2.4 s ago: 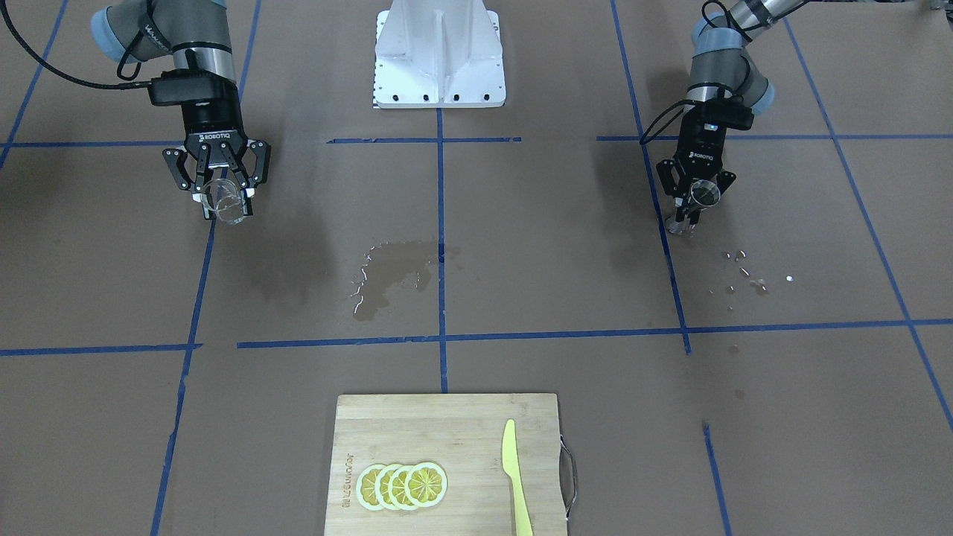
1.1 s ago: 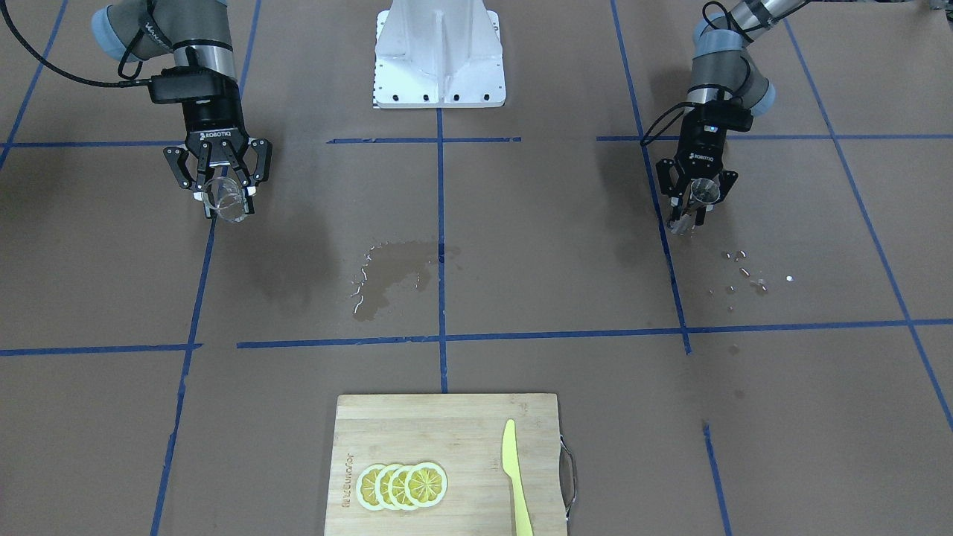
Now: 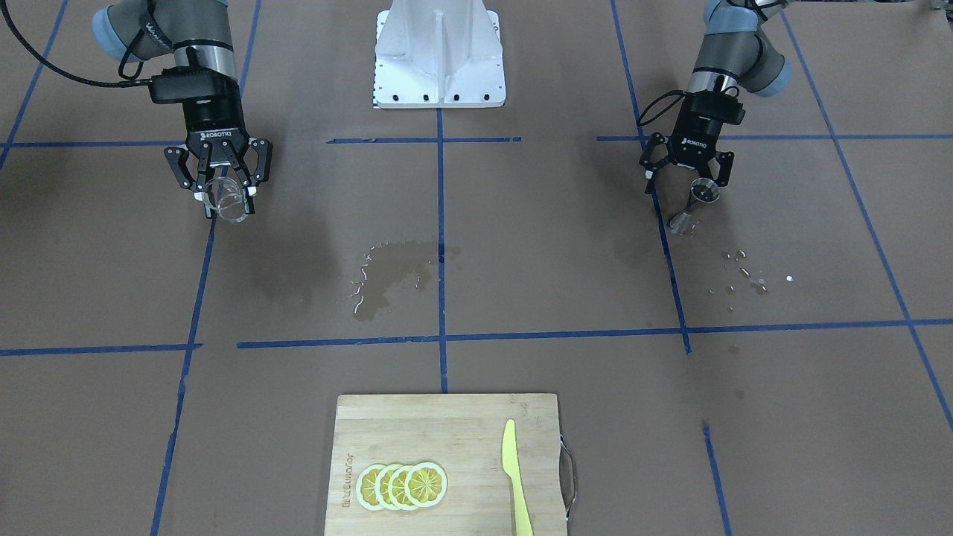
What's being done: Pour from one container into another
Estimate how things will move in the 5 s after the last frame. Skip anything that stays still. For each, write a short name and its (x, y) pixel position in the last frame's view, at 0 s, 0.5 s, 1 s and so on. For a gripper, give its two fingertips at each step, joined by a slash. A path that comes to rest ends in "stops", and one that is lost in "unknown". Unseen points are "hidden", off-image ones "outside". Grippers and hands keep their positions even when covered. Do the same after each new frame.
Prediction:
clear glass measuring cup: (226, 198) (224, 200) (222, 202) (219, 204) (208, 217) (198, 229) (195, 228) stops
robot's left gripper: (696, 209)/(649, 196) (709, 205)/(662, 192) (746, 199)/(698, 185) (818, 207)/(766, 192) (865, 219)/(815, 199) (859, 203)/(815, 182) (884, 212)/(835, 191) (912, 218)/(859, 199) stops
robot's right gripper: (246, 218)/(213, 221) (247, 218)/(213, 221) (243, 219)/(210, 223) (238, 222)/(205, 225) (225, 238)/(193, 240) (215, 249)/(184, 250) (210, 246)/(180, 248) stops

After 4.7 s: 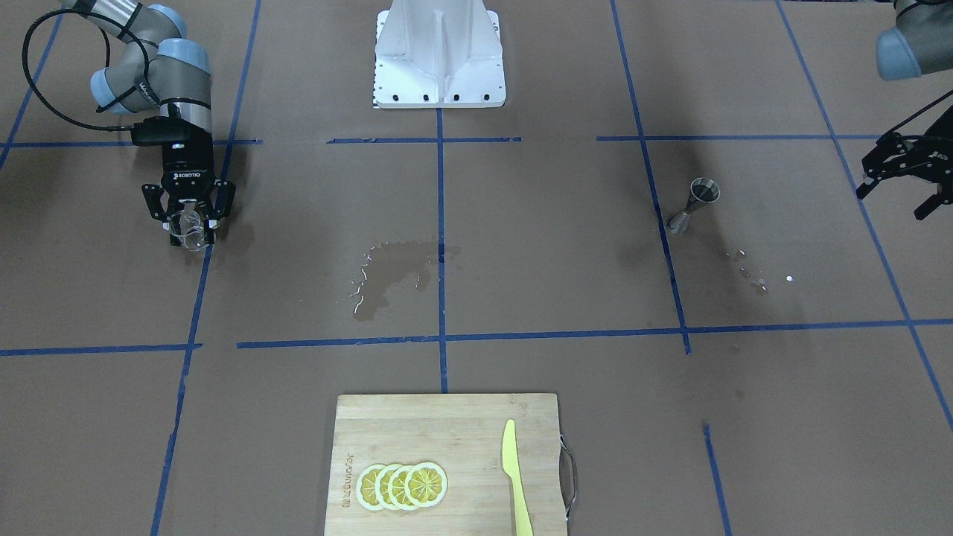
robot's right gripper: (207, 247)/(178, 248) (204, 247)/(176, 250) (204, 248)/(176, 250) (209, 246)/(173, 249) (214, 242)/(172, 246) (216, 224)/(162, 231) (204, 209)/(149, 218) (181, 197)/(125, 207) (103, 199)/(42, 211) outside outside

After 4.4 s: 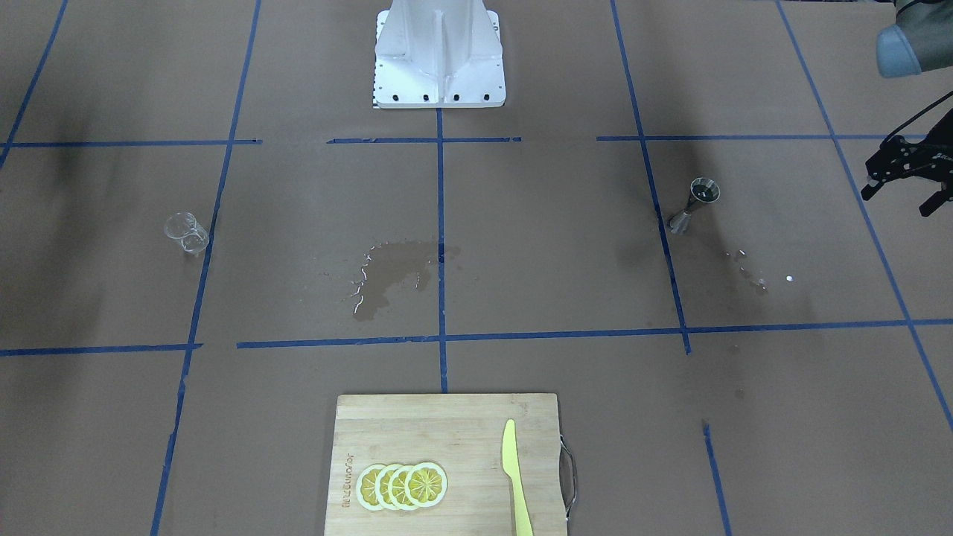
robot's left gripper: (920, 213)/(866, 198) (910, 209)/(860, 190) (905, 202)/(855, 180) outside/(929, 185) outside outside outside stops

